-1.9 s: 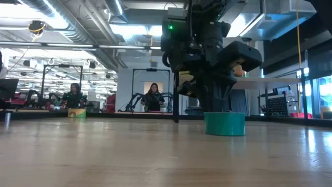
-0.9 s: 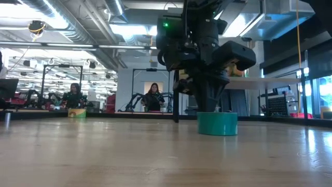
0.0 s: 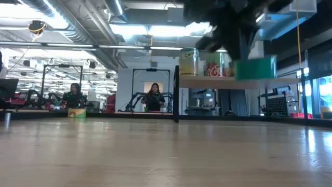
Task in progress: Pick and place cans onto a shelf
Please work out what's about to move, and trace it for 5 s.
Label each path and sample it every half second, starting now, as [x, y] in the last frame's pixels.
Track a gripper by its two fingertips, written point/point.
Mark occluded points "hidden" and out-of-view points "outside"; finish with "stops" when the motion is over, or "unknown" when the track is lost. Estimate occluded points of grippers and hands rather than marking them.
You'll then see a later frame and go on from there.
short teal can: [255, 69] [275, 32] [275, 27] [270, 47] [266, 57] [262, 67] [259, 75] [259, 75] [258, 76] [257, 77] [256, 77]
robot's right gripper: [242, 68]/[241, 69] [264, 27]/[263, 28] [275, 27]/[274, 27] [271, 42]/[272, 42] [263, 67]/[263, 67] [259, 71]/[261, 71] [256, 51]/[257, 52] [264, 61]/[264, 61] [260, 74]/[260, 74] [256, 78]/[256, 78] [250, 76]/[250, 76]

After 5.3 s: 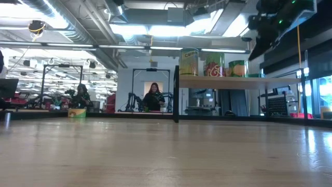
robot's left gripper: [121, 2]/[123, 0] [108, 28]/[111, 28] [85, 59]/[88, 60] [91, 85]/[95, 85] [82, 95]/[86, 96] [83, 101]/[86, 101] [85, 104]/[88, 104] [85, 104]/[88, 104] [84, 103]/[87, 103] [84, 106]/[87, 106] [84, 107]/[87, 108]
robot's right gripper: [248, 61]/[248, 61] [240, 40]/[240, 40] [239, 37]/[239, 37] stops

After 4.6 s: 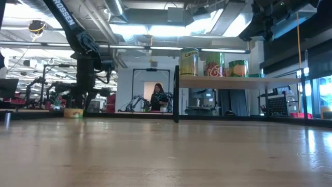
yellow and green mushroom can: [74, 113] [74, 113] [73, 113] [70, 113] [69, 113] [68, 113] [66, 113] [78, 111] [96, 109] [118, 111] [142, 117]
robot's left gripper: [84, 107]/[87, 107] [84, 107]/[87, 107] [83, 107]/[86, 107] [80, 108]/[83, 108] [78, 108]/[81, 108] [75, 107]/[79, 108] [76, 108]/[77, 108] [86, 109]/[86, 109] [107, 101]/[107, 101] [111, 100]/[111, 100] [130, 89]/[130, 89]

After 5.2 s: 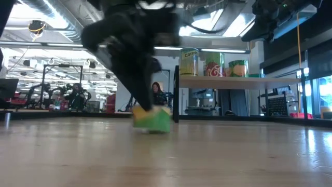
yellow and green mushroom can: [151, 119] [203, 127] [212, 127] stops
robot's left gripper: [151, 101]/[151, 101] [211, 108]/[211, 108] [194, 71]/[194, 69] [171, 32]/[170, 31] outside outside outside outside outside stops
robot's right gripper: [241, 40]/[242, 40] [242, 40]/[242, 41] [241, 36]/[241, 37] [250, 17]/[250, 17] [258, 17]/[258, 17] [256, 41]/[256, 41] [242, 45]/[238, 49] [217, 79]/[214, 82] [209, 100]/[206, 101] [213, 104]/[210, 105] [213, 123]/[210, 122]

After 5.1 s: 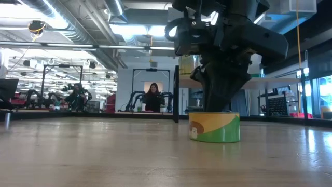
yellow and green mushroom can: [214, 127] [225, 127] [232, 74] [241, 34] [251, 15] [264, 21] [269, 39] [267, 55] [265, 70] [265, 73] [266, 73]
robot's right gripper: [212, 124]/[209, 123] [214, 116]/[213, 116] [216, 63]/[216, 64] [231, 31]/[230, 31] outside [266, 18]/[266, 18] [274, 33]/[274, 33] [266, 50]/[266, 50] [264, 67]/[264, 67] [265, 71]/[265, 71] [268, 72]/[269, 72]

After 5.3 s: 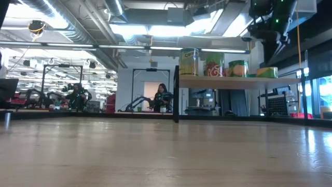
robot's right gripper: [266, 64]/[267, 64] [264, 47]/[265, 47] [268, 27]/[268, 27] outside outside outside [305, 4]/[304, 4] [297, 11]/[297, 11] [281, 13]/[281, 14] [264, 20]/[264, 20] [263, 36]/[263, 36]

